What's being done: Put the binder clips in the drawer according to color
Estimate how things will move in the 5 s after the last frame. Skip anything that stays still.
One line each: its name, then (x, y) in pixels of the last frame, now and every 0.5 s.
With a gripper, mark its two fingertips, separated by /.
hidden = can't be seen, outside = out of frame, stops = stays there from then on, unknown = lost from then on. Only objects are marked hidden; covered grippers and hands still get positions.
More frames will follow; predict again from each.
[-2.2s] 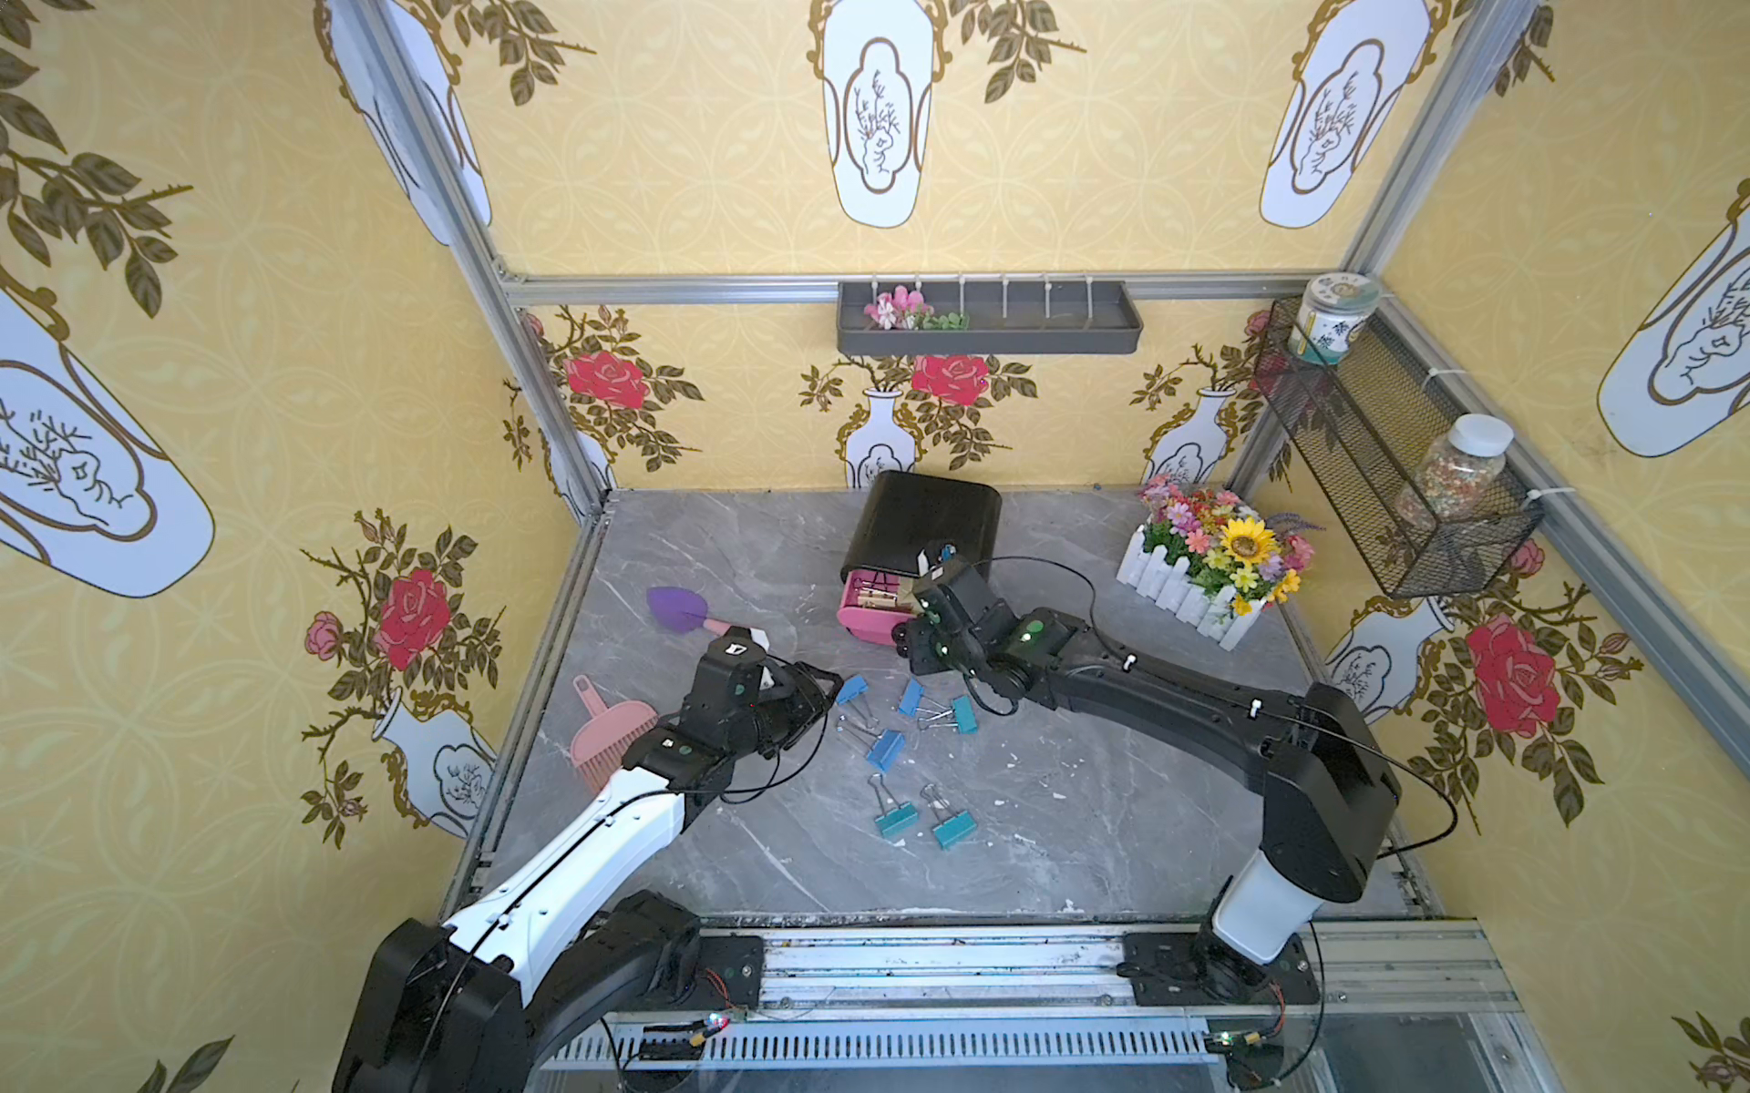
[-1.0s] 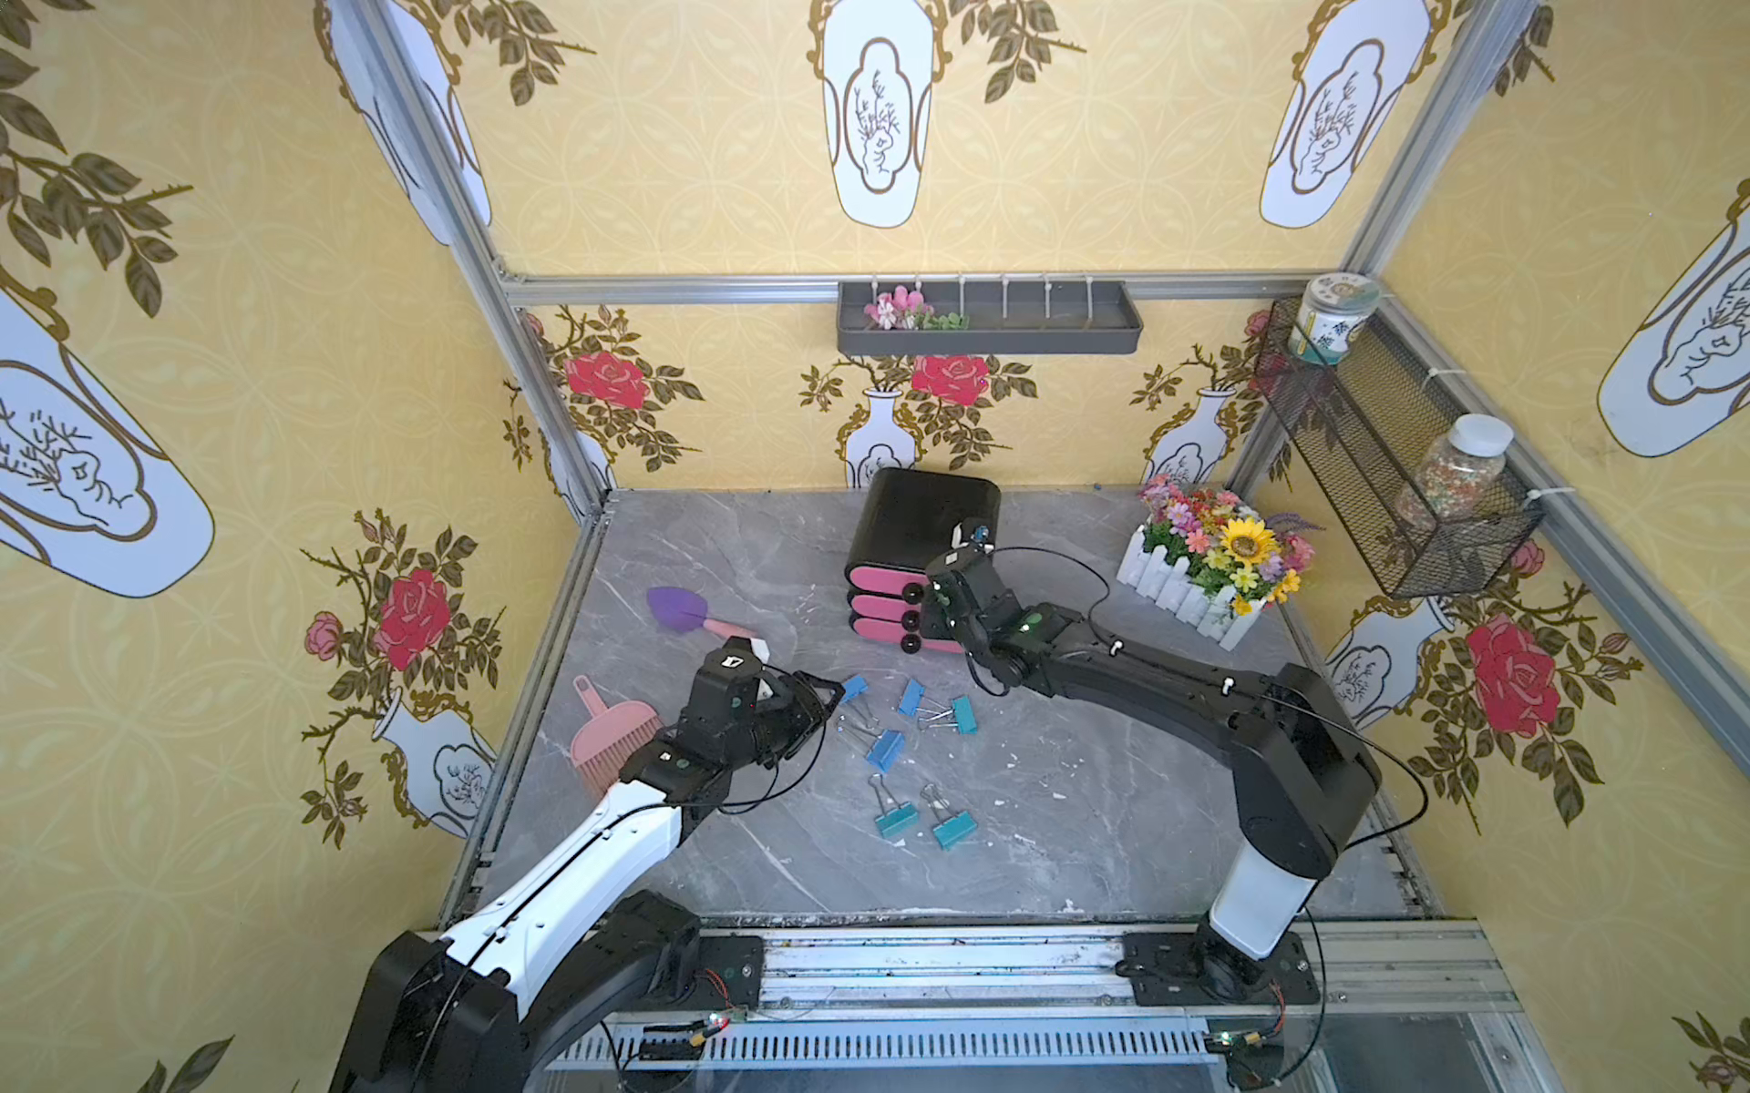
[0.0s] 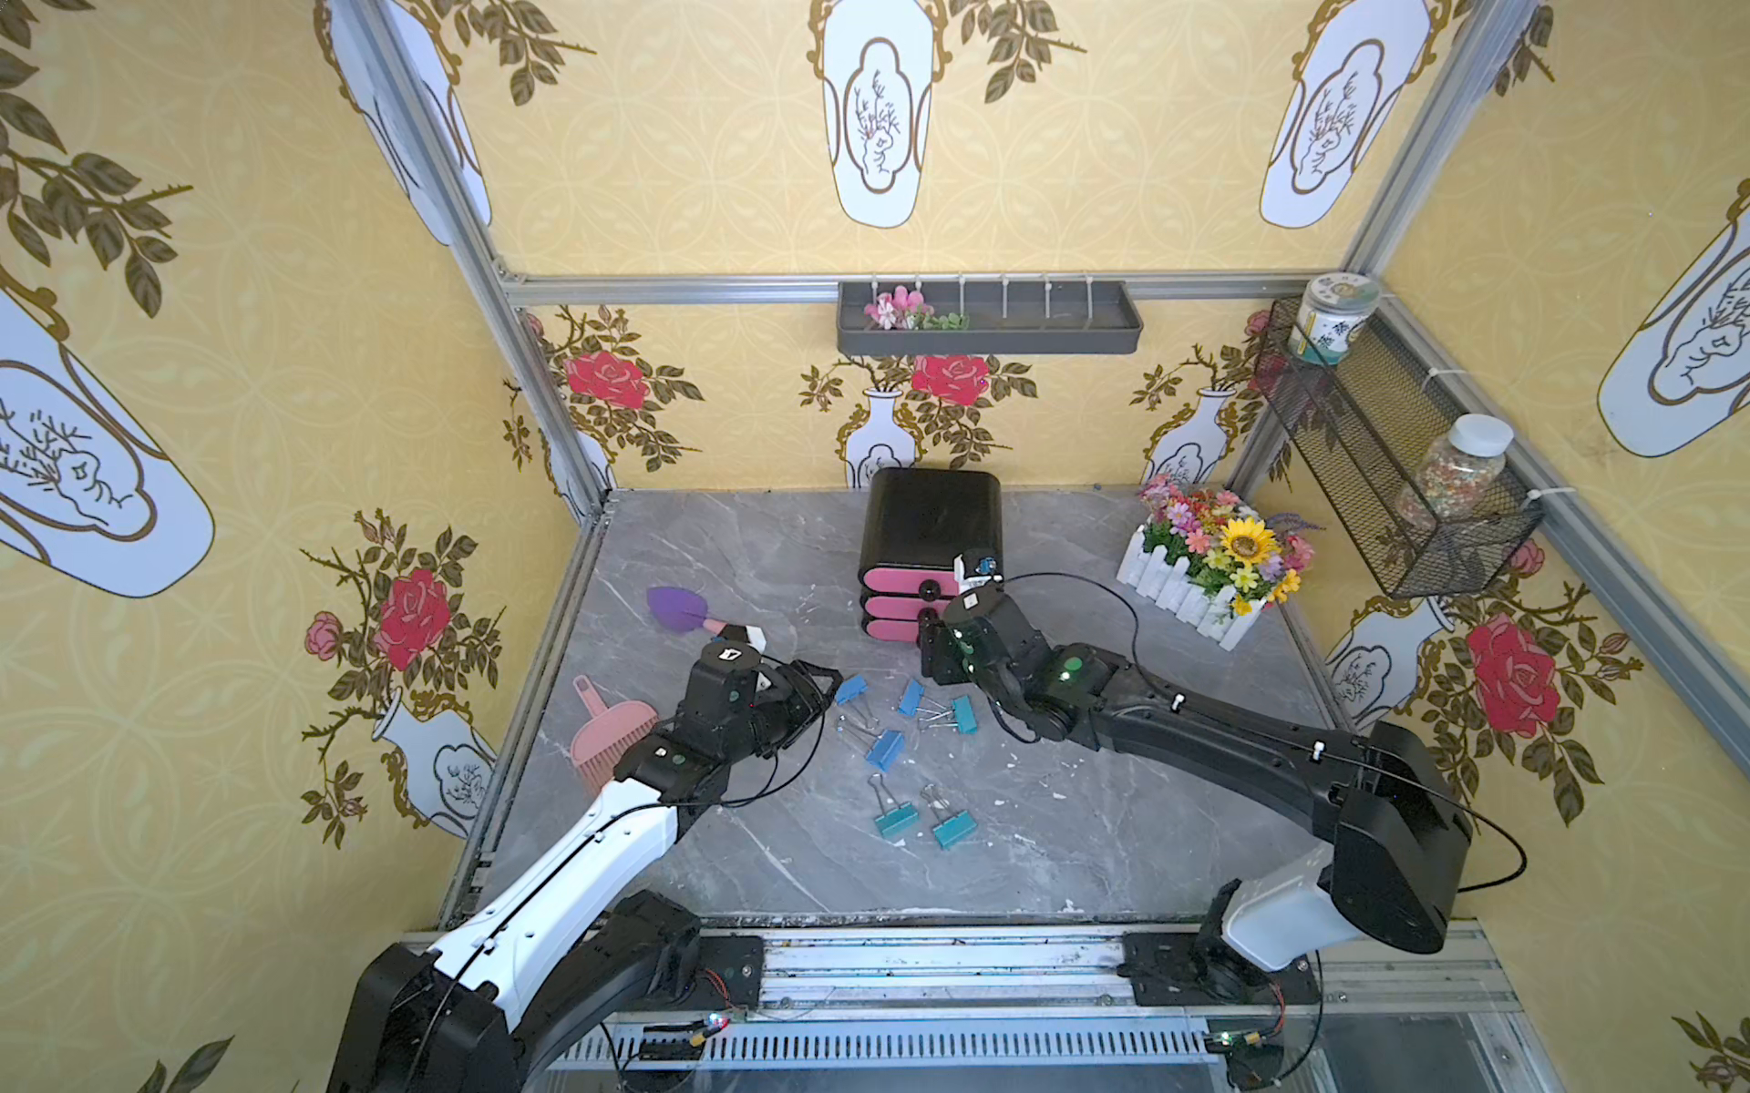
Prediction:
robot's left gripper: (819, 698)/(840, 676) (814, 703)/(839, 679) (821, 692)/(849, 669) (889, 646)/(925, 637) (913, 628)/(943, 623) (914, 622)/(941, 618) (920, 616)/(942, 611) (925, 639)/(935, 637) (914, 642)/(947, 634) (928, 622)/(959, 615) (928, 616)/(956, 610)
robot's right gripper: (920, 630)/(972, 626) (927, 638)/(988, 641) (922, 635)/(977, 637) (1026, 659)/(1085, 672) (1048, 673)/(1109, 688) stops

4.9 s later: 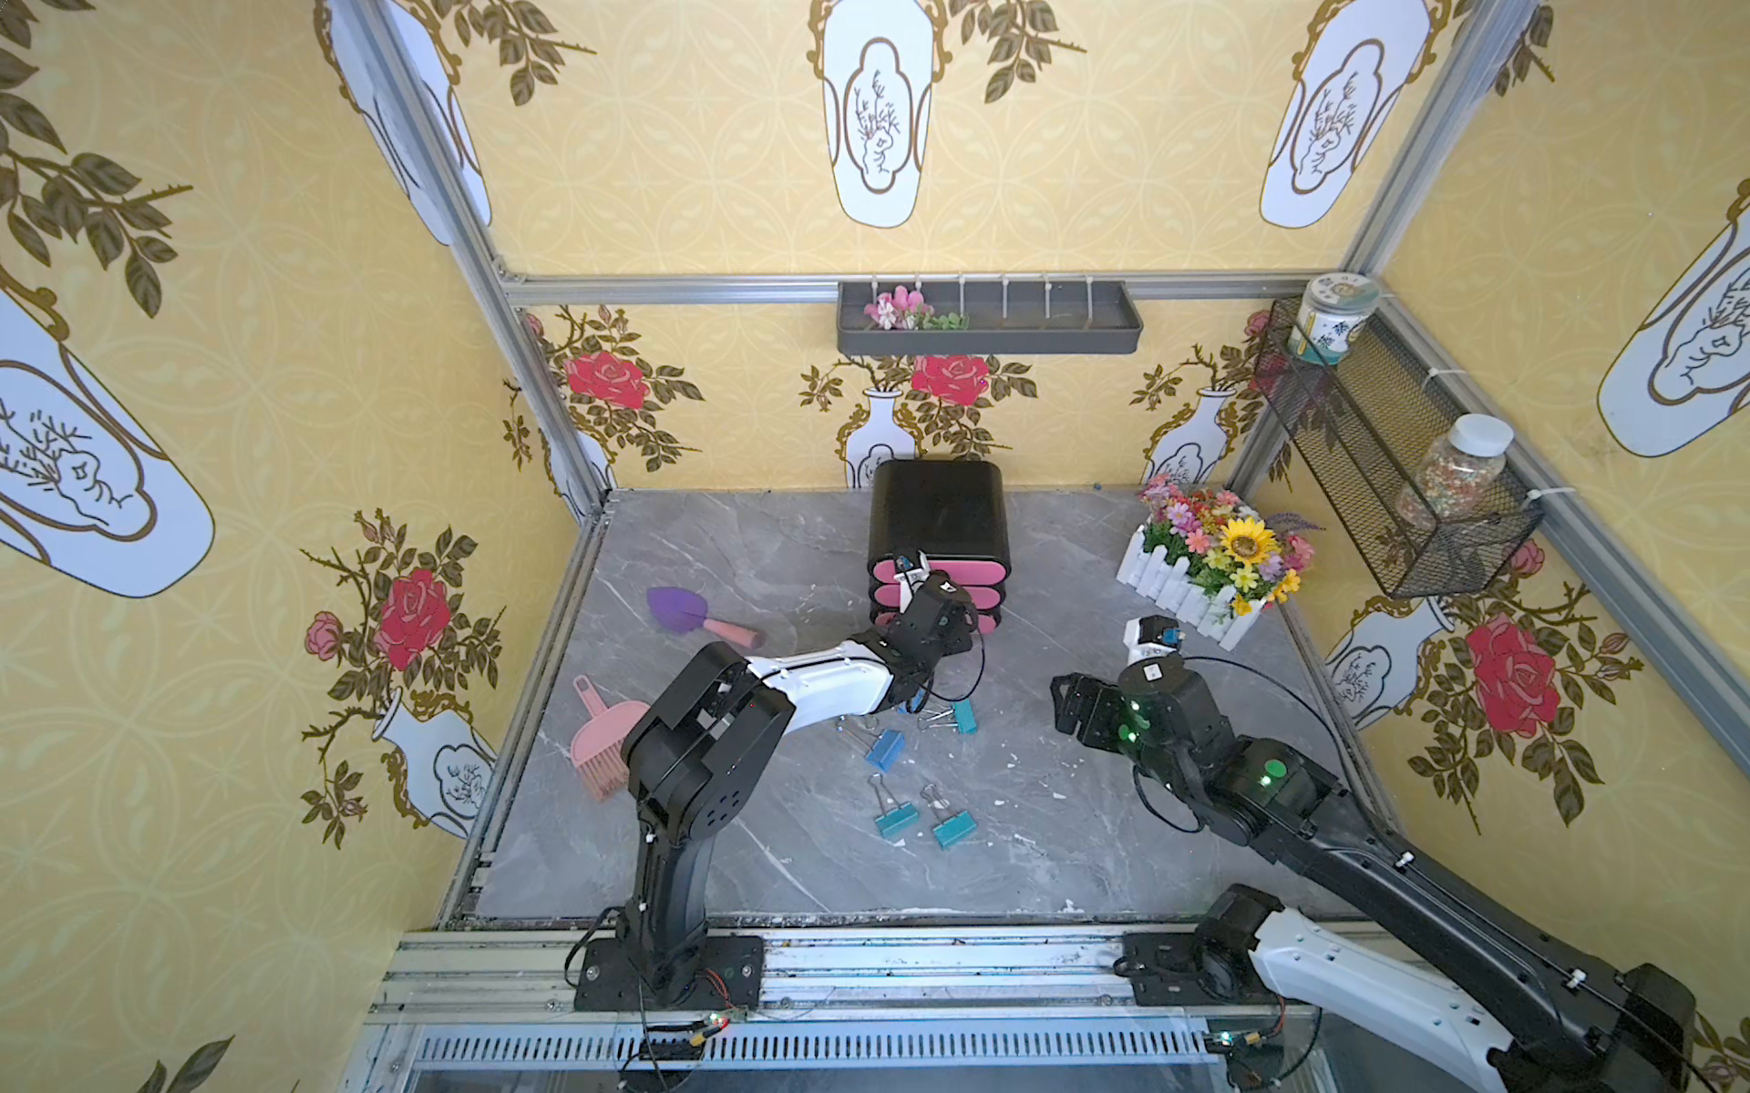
robot's left gripper: (930, 616)/(958, 609) (930, 618)/(948, 613) (928, 629)/(940, 627) (884, 643)/(916, 633) (835, 670)/(866, 655) (827, 678)/(858, 662) (824, 684)/(855, 668) (822, 685)/(854, 668) (820, 691)/(851, 674) (819, 691)/(851, 674) (846, 672)/(873, 654)
robot's right gripper: (1054, 683)/(1114, 697) (1054, 684)/(1115, 699) (1049, 691)/(1109, 704) (992, 657)/(1038, 672) (956, 637)/(973, 662) (944, 606)/(952, 630) (934, 594)/(942, 615) (933, 592)/(939, 611) (925, 588)/(930, 605) (915, 590)/(921, 610) (939, 595)/(946, 617)

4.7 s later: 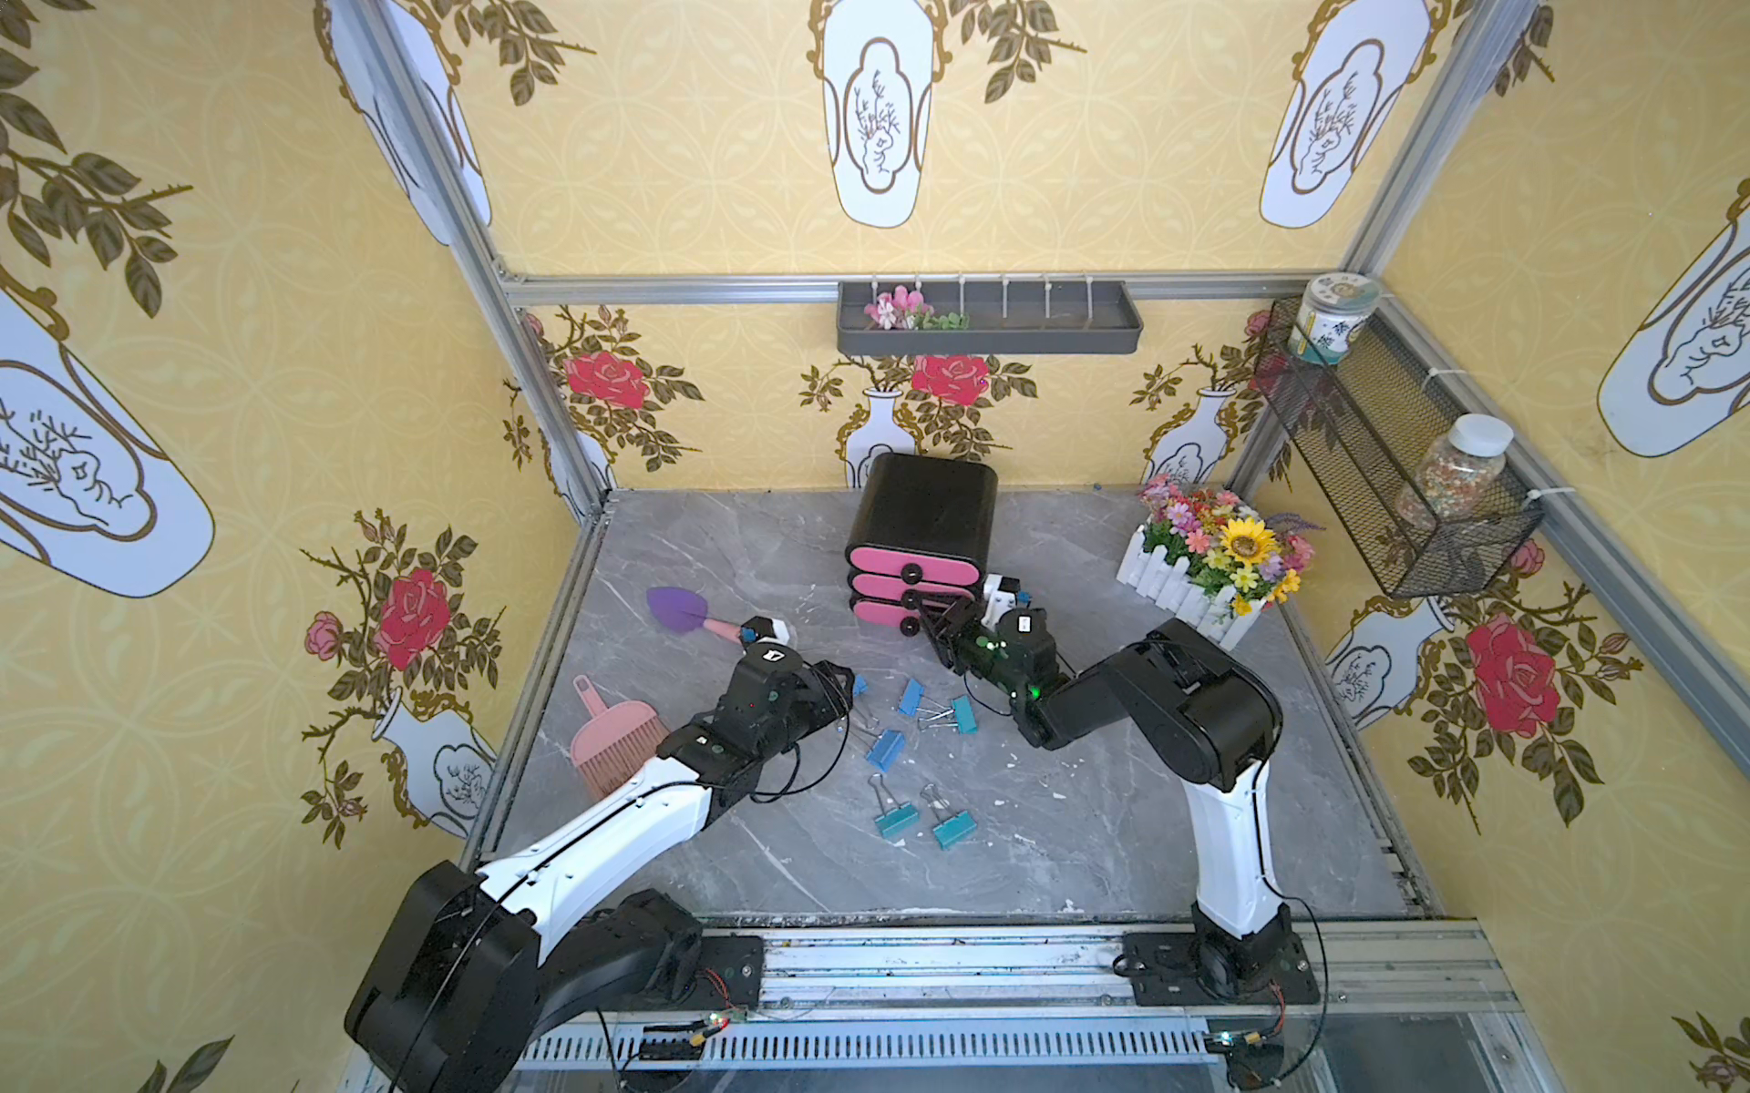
robot's left gripper: (820, 691)/(851, 674) (874, 685)/(889, 664) (894, 638)/(894, 616) (903, 622)/(904, 600) (905, 621)/(907, 597) (908, 613)/(910, 590) (912, 606)/(914, 585) (916, 598)/(917, 582) (916, 603)/(916, 588) (911, 632)/(910, 617) (915, 654)/(914, 638)
robot's right gripper: (917, 595)/(923, 614) (957, 601)/(965, 624) (989, 583)/(1008, 601) (1006, 597)/(1030, 615) (1022, 601)/(1046, 621) (1029, 605)/(1053, 626) (1035, 605)/(1058, 626) (1039, 612)/(1061, 634) (1041, 613)/(1063, 636) stops

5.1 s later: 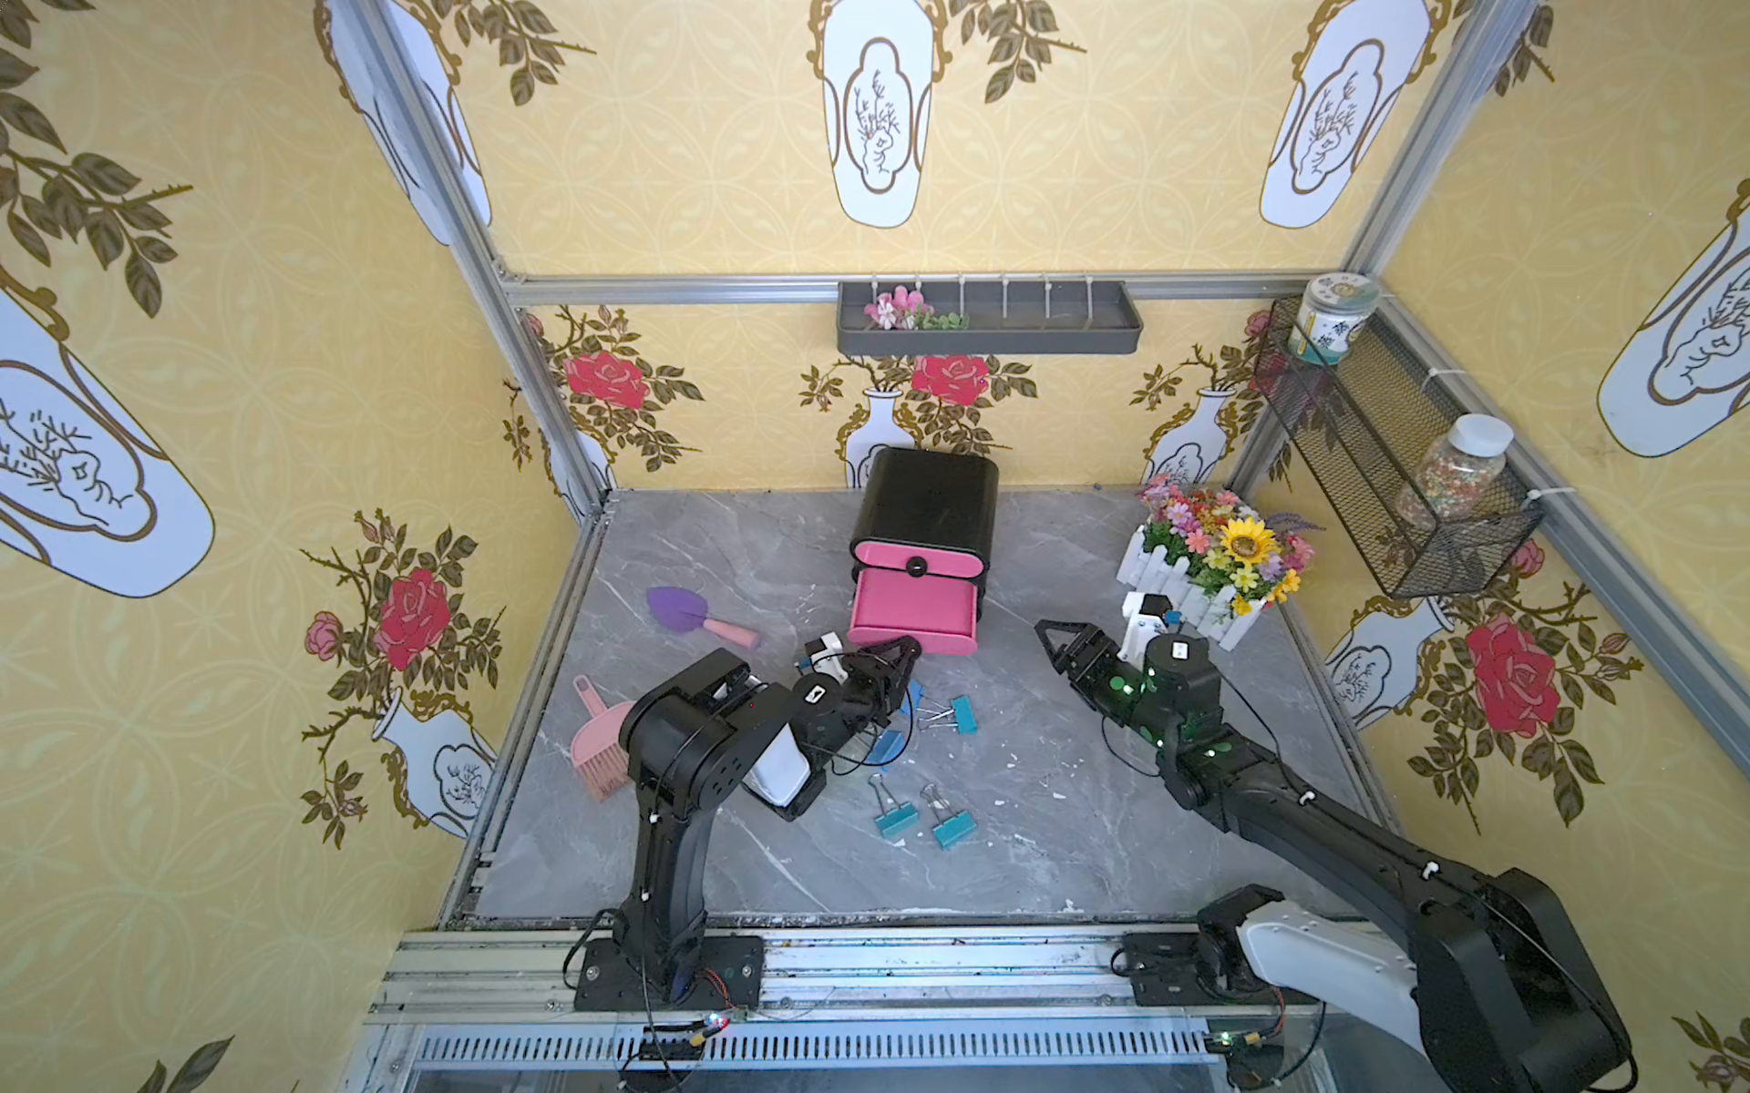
robot's left gripper: (914, 657)/(913, 642) (912, 668)/(910, 643) (895, 684)/(893, 658) (891, 660)/(903, 629) (816, 701)/(845, 670) (809, 716)/(839, 685) (810, 722)/(840, 691) stops
robot's right gripper: (1038, 625)/(1058, 648) (1036, 627)/(1057, 650) (1015, 622)/(1045, 645) (949, 729)/(999, 728) (932, 833)/(991, 809) (932, 845)/(985, 820) (932, 841)/(977, 819) (939, 814)/(977, 798) (940, 681)/(976, 672) (875, 633)/(908, 624) (878, 627)/(912, 620)

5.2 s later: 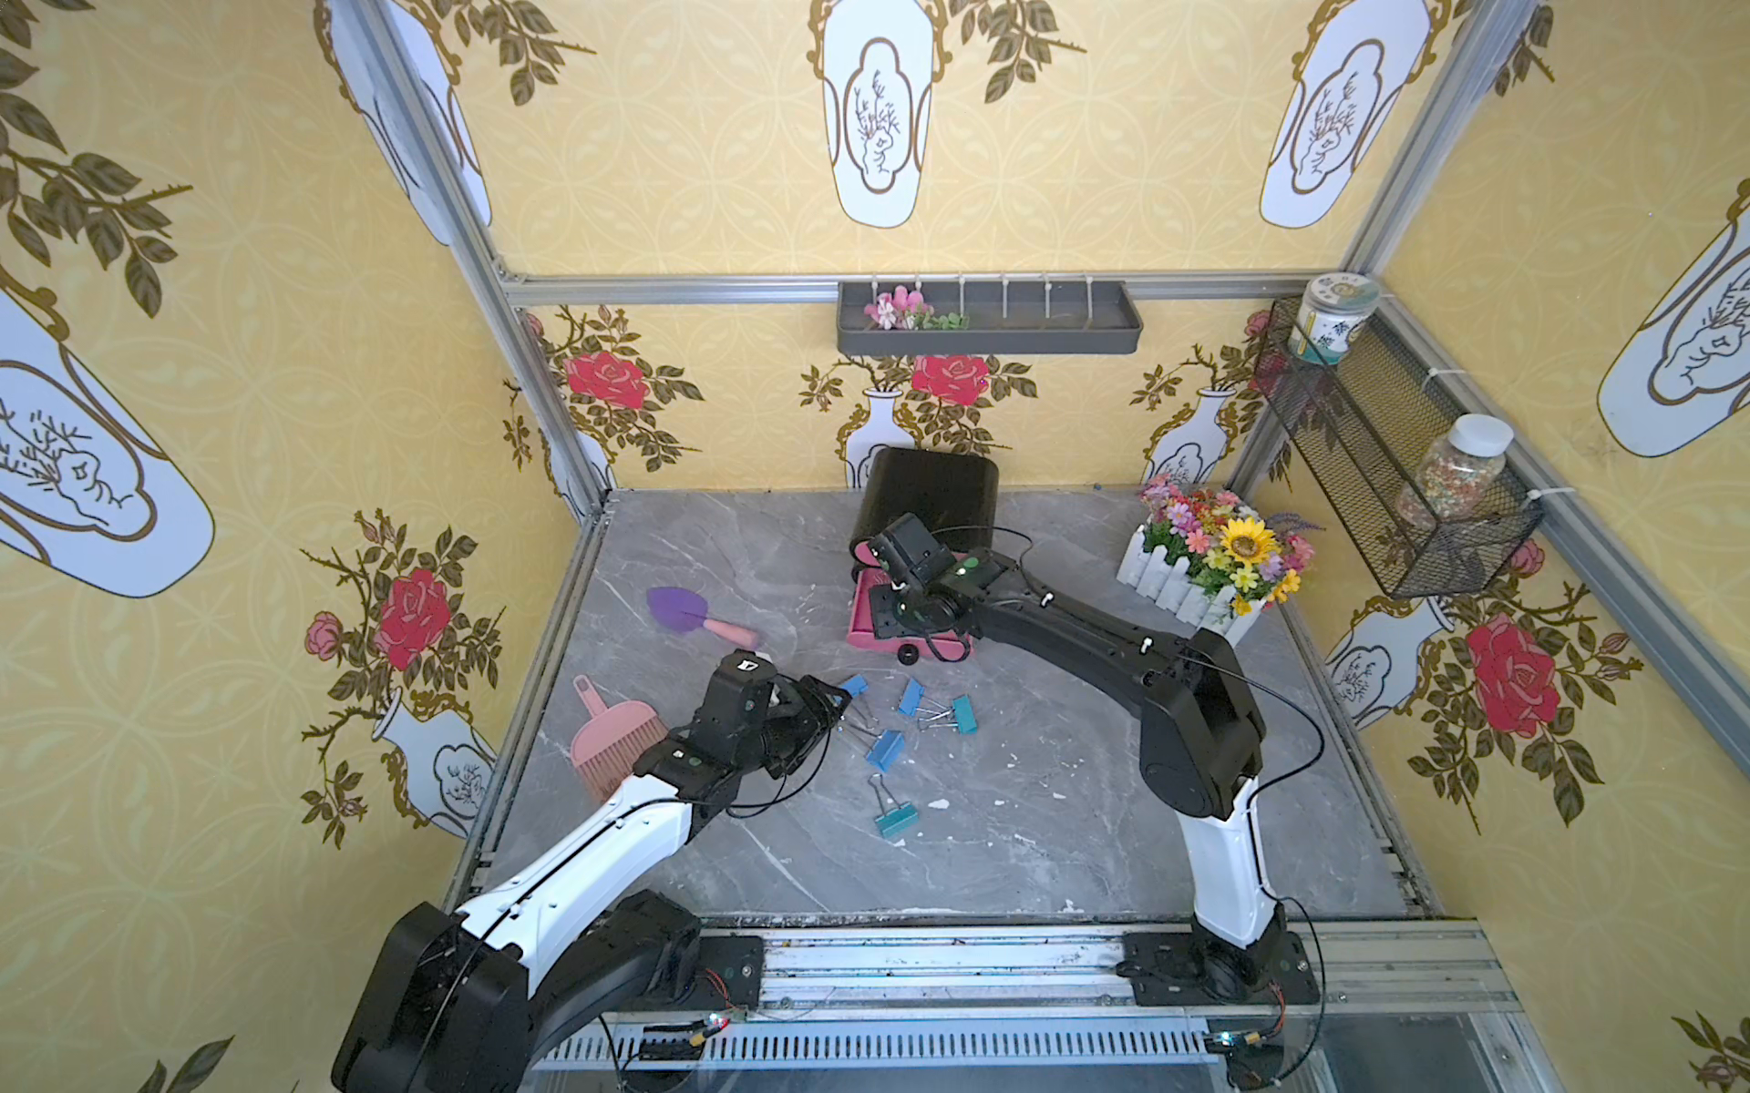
teal binder clip: (894, 814) (894, 814) (894, 814) (894, 814) hidden hidden hidden hidden hidden hidden (927, 626)
robot's left gripper: (822, 728)/(849, 697) (821, 728)/(847, 696) (816, 724)/(843, 692) (774, 717)/(796, 681) (772, 729)/(795, 692) (774, 732)/(797, 695) (776, 733)/(799, 696) (789, 714)/(811, 678) (801, 701)/(823, 668) stops
robot's right gripper: (875, 615)/(910, 610) (868, 611)/(911, 607) (865, 627)/(917, 616) (870, 805)/(928, 776) (871, 842)/(928, 811) (870, 840)/(917, 814) (882, 829)/(917, 810) (920, 701)/(958, 690) (905, 634)/(939, 625) (905, 628)/(947, 616) (935, 628)/(988, 615)

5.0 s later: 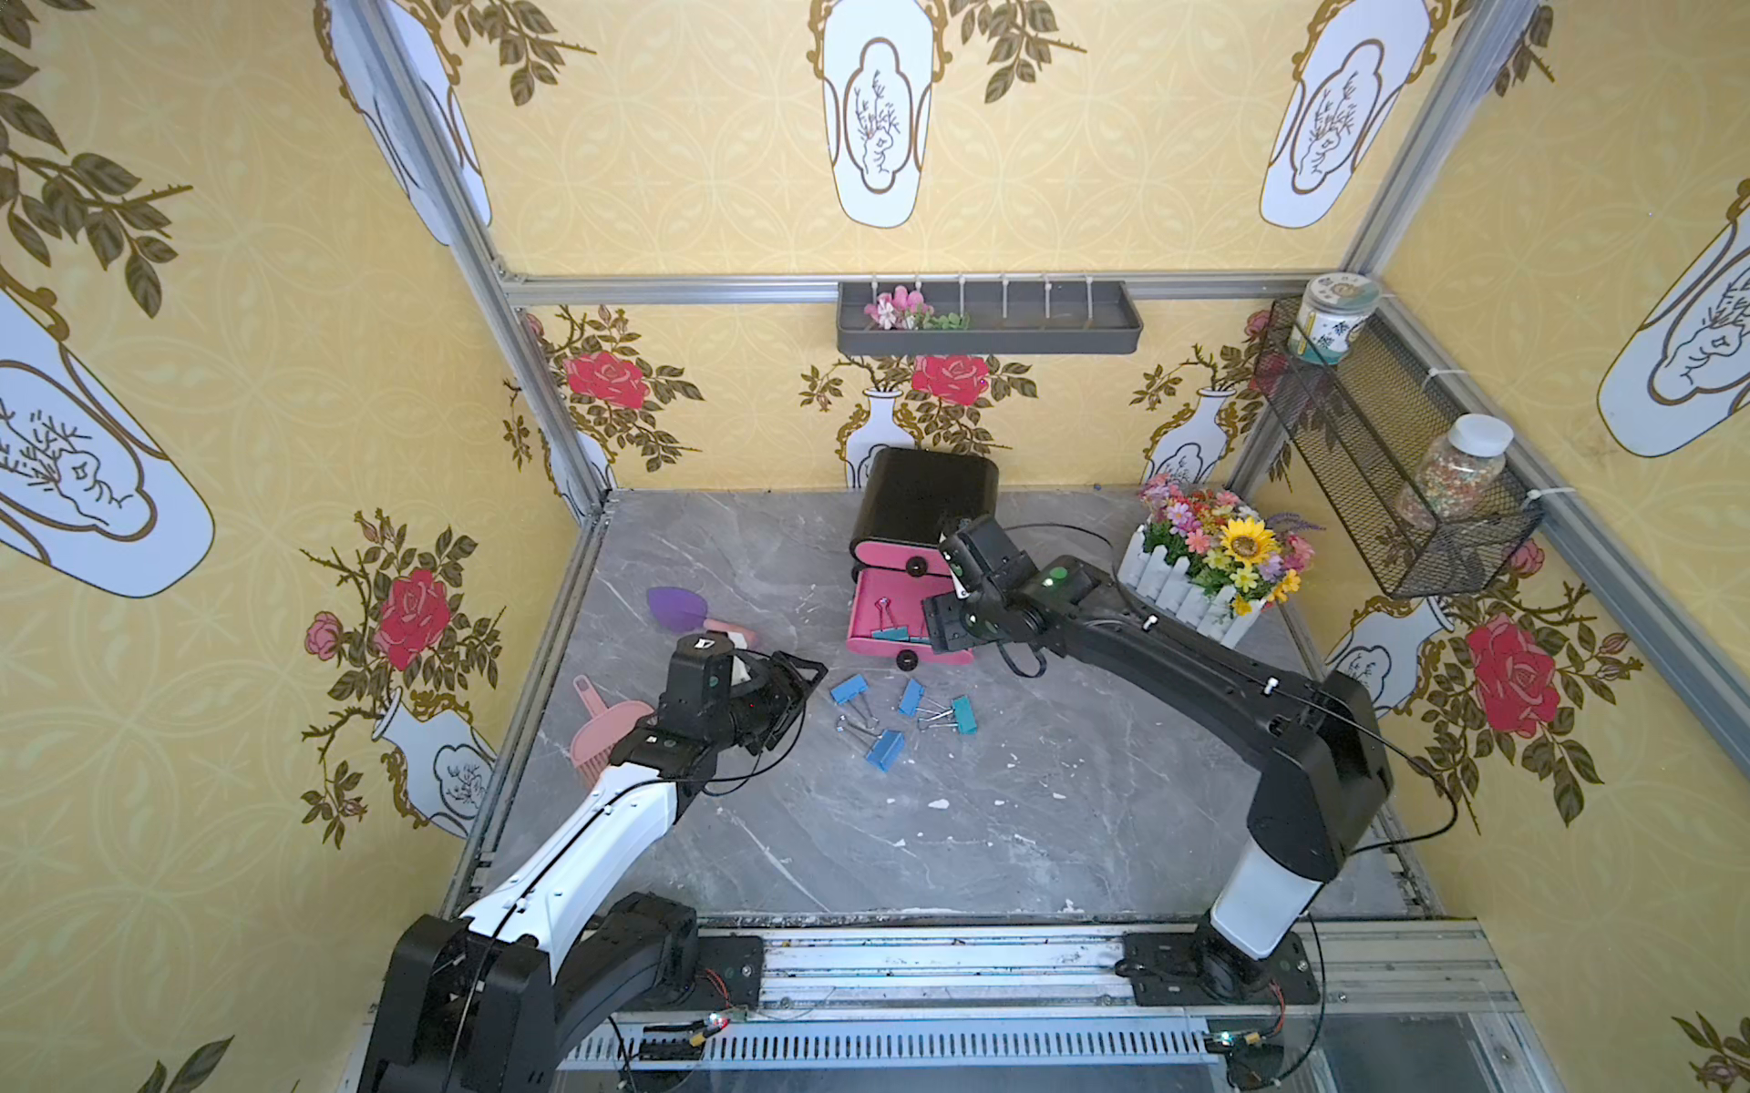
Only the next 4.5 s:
teal binder clip: (954, 716) (954, 716) (954, 716) (954, 716) (954, 716) (954, 717) (958, 724) (977, 715) (947, 666) (916, 618)
robot's right gripper: (930, 624)/(983, 610) (981, 718)/(1021, 713) (944, 725)/(980, 718) (950, 730)/(984, 724) (951, 729)/(981, 724) (959, 728)/(981, 724) (961, 733)/(980, 729) (981, 718)/(1001, 714) (958, 642)/(980, 639) (918, 620)/(938, 618)

